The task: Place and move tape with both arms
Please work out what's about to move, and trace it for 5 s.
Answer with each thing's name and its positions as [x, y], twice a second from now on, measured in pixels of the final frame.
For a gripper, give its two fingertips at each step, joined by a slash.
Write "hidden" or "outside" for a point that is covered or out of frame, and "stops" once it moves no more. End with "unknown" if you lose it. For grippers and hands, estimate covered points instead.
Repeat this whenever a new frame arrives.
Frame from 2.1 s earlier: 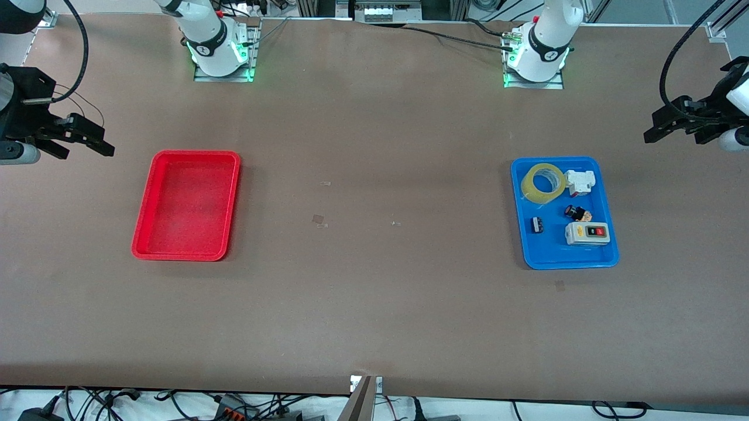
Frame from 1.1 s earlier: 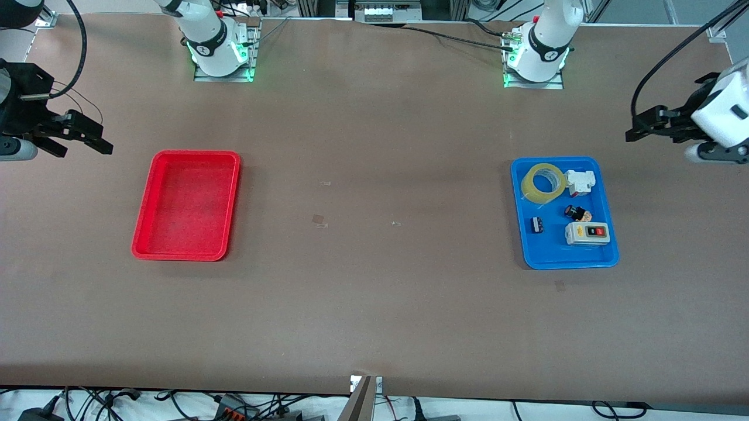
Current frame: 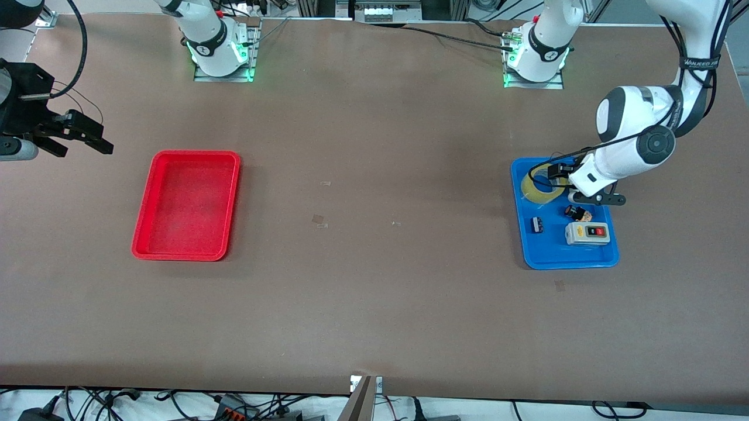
yellow tape roll: [543, 184] [543, 184] [551, 181] [503, 181] [412, 186] [361, 189] [356, 190] stops
robot's left gripper: [552, 176]/[583, 178] [547, 181]/[573, 183] [562, 178]/[568, 178] [533, 181]/[539, 180] [417, 181]/[422, 178] [360, 177]/[367, 173] [378, 180]/[404, 162] [474, 188]/[506, 167] [582, 169]/[621, 157] [654, 135]/[702, 135] [671, 147]/[725, 152]
robot's right gripper: [59, 149]/[105, 148] [59, 149]/[105, 148] [59, 149]/[105, 147] [60, 149]/[106, 147] [62, 147]/[107, 146] [60, 147]/[105, 145] [66, 151]/[110, 150] [119, 173]/[158, 167] [243, 201]/[276, 187] [306, 196]/[338, 190] [322, 193]/[352, 191]

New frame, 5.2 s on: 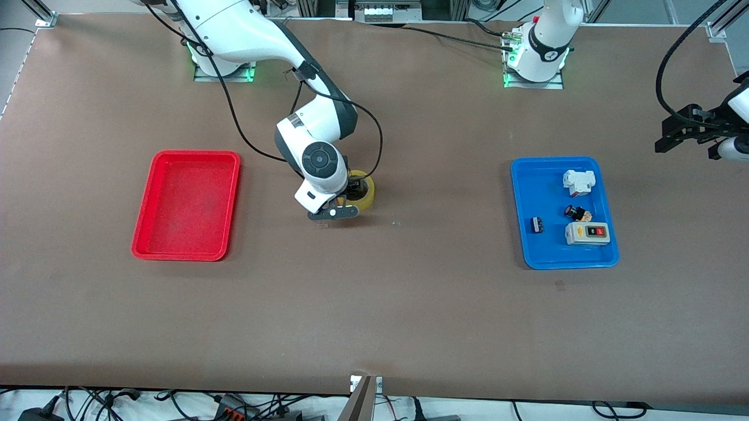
yellow tape roll: [355, 191] [354, 191] [310, 216] [202, 219] [186, 207] stops
robot's left gripper: [664, 145]/[718, 152] [663, 142]/[714, 149] [661, 138]/[711, 145] [667, 136]/[717, 138] [671, 136]/[721, 136] [669, 138]/[719, 138] stops
robot's right gripper: [321, 194]/[351, 191] [333, 194]/[343, 194] [286, 219]/[293, 219] [174, 216]/[182, 217] [166, 204]/[173, 205] [167, 202]/[174, 202] [154, 203]/[176, 204] [85, 185]/[127, 186] [60, 179]/[105, 180] [61, 195]/[107, 195] [68, 182]/[113, 182]

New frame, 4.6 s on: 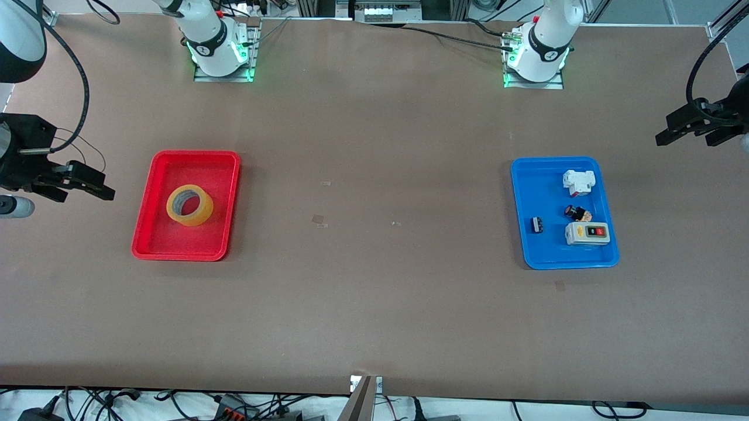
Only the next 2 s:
robot's right gripper: [60, 194]/[106, 194] [73, 172]/[117, 172] [73, 156]/[117, 156] stops

